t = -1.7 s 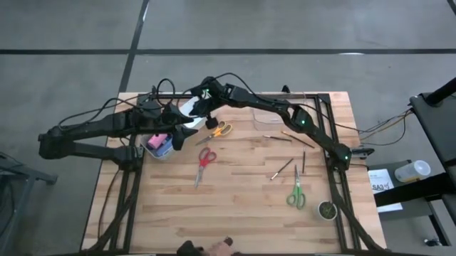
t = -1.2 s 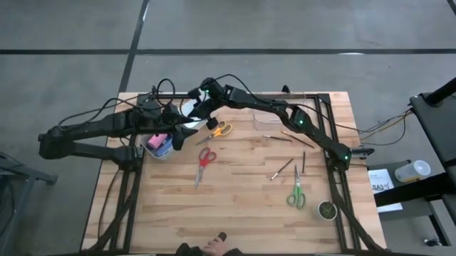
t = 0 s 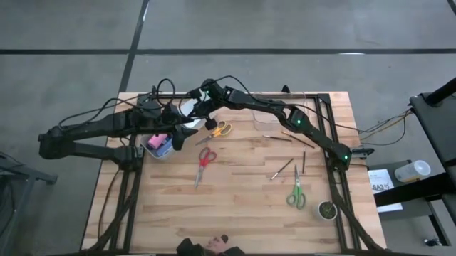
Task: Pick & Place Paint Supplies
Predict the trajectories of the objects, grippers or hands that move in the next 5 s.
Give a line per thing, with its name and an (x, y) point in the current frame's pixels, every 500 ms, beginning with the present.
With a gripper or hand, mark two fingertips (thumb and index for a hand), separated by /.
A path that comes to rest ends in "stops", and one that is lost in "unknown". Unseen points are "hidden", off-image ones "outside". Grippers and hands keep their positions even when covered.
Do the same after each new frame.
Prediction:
human hand: (215, 238)/(222, 242) (215, 238)/(222, 241) (221, 247)/(228, 248) outside outside outside outside outside outside outside outside
robot's right gripper: (188, 116)/(188, 116) (189, 119)/(186, 114) (191, 120)/(189, 115) (204, 125)/(202, 122) (209, 126)/(208, 125) (211, 118)/(210, 117) (220, 107)/(220, 107) (237, 106)/(237, 106) (269, 115)/(269, 115) (283, 128)/(283, 128) (279, 140)/(279, 140)

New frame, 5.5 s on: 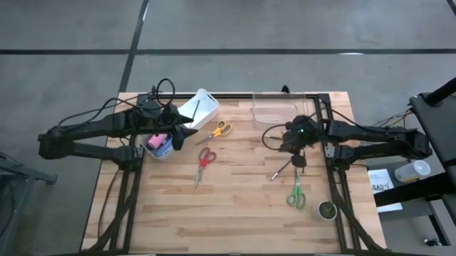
black paintbrush with silver ferrule: (281, 169) (281, 169) (281, 169) (281, 169) (281, 169) (281, 169) (281, 169) (280, 169) (280, 169) (275, 166) (265, 157)
robot's right gripper: (278, 152)/(278, 152) (280, 162)/(280, 162) (280, 168)/(278, 166) (280, 169)/(279, 166) (280, 171)/(278, 168) (278, 174)/(276, 172) (278, 173)/(277, 172) (277, 173)/(277, 172) (275, 173)/(275, 172) (274, 172)/(274, 172) (271, 172)/(271, 171)

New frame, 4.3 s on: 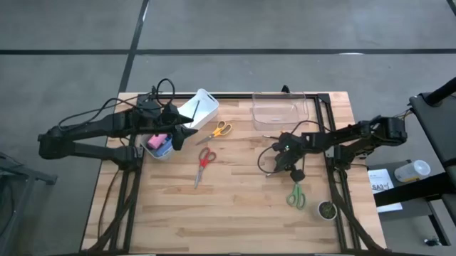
black paintbrush with silver ferrule: (279, 169) (269, 161) (259, 152) (249, 144) (227, 129) (215, 121) (204, 114) (201, 114) (200, 116) stops
robot's right gripper: (275, 172)/(274, 172) (273, 171)/(272, 171) (265, 167)/(264, 166) (245, 146)/(245, 146) (221, 130)/(221, 130) (209, 120)/(208, 119) (198, 115)/(197, 115) (193, 114)/(193, 114) (194, 116)/(194, 116) stops

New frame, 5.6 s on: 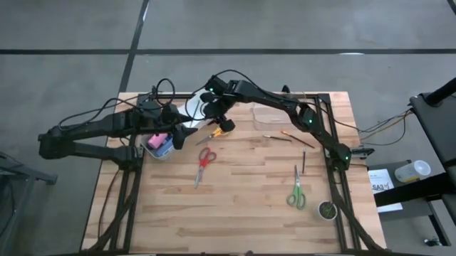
robot's right gripper: (207, 125)/(205, 121) (214, 127)/(213, 125) (219, 128)/(218, 127) (232, 121)/(232, 120) (263, 125)/(263, 124) (274, 131)/(275, 129) (271, 135)/(271, 134) (276, 141)/(278, 135) (276, 141)/(278, 136) (274, 142)/(276, 136) (272, 142)/(274, 137)

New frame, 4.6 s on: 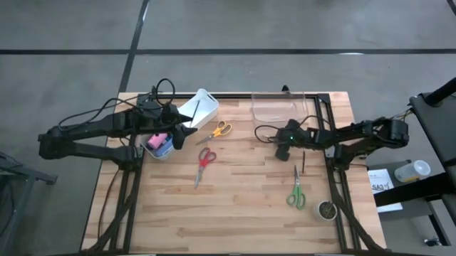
black paintbrush with pale tip: (277, 138) (278, 138) (278, 142) (280, 147) (280, 148) (280, 148) (280, 148) (280, 148) (279, 148) (279, 149) (272, 145)
robot's right gripper: (273, 141)/(276, 136) (272, 144)/(273, 139) (270, 148)/(271, 143) (269, 148)/(269, 143) (278, 155)/(277, 149) (276, 154)/(275, 148) (274, 155)/(274, 149) (274, 156)/(274, 151) (274, 156)/(274, 155) (271, 155)/(271, 155) (266, 156)/(266, 156)

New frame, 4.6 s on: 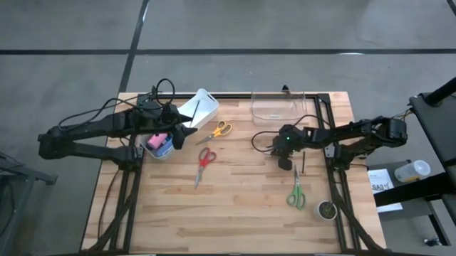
black paintbrush with pale tip: (279, 149) (271, 144) (263, 140) (252, 134) (231, 118) (217, 112) (207, 111) (202, 112) (202, 115) stops
human hand: outside outside outside outside (257, 252)/(251, 254) (250, 248)/(243, 250) (237, 240)/(229, 243) (231, 236)/(222, 240) (229, 237)/(221, 241) (235, 243)/(227, 245) outside
robot's right gripper: (270, 156)/(270, 155) (266, 156)/(266, 156) (263, 153)/(263, 153) (244, 136)/(244, 136) (222, 119)/(222, 119) (206, 112)/(206, 112) (197, 110)/(197, 110) (196, 112)/(196, 112) (195, 115)/(194, 113) (196, 116)/(194, 112) (211, 116)/(210, 112)

